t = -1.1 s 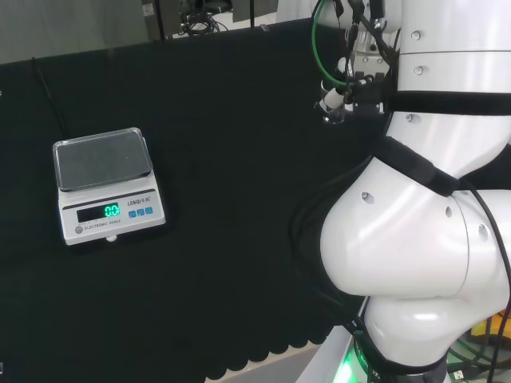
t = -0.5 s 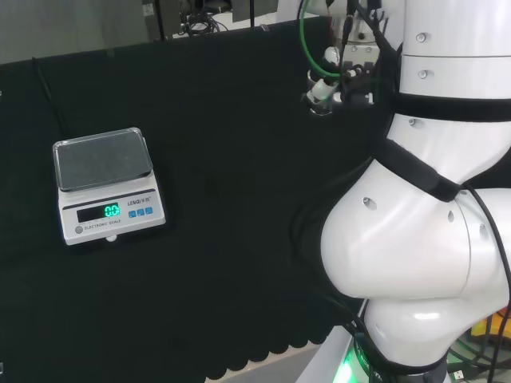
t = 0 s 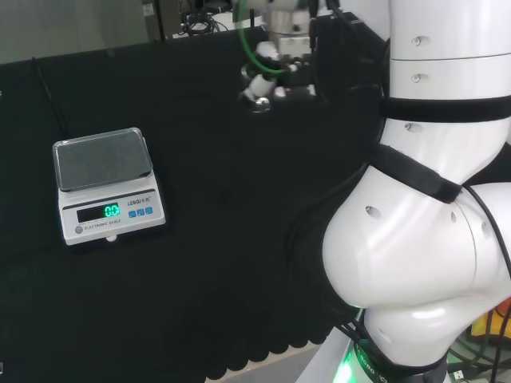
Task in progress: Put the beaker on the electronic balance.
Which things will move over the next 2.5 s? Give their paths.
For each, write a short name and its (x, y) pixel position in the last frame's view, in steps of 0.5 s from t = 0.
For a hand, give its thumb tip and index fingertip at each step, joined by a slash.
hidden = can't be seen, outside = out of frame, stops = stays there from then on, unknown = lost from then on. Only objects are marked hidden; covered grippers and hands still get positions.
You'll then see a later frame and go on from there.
clear glass beaker: (256, 89) (155, 107) (118, 128) (115, 140) stops
five-fingered robot hand: (245, 99)/(248, 72) (146, 121)/(144, 87) (112, 145)/(106, 106) (110, 156)/(103, 117) (108, 156)/(99, 116) (99, 143)/(88, 100)

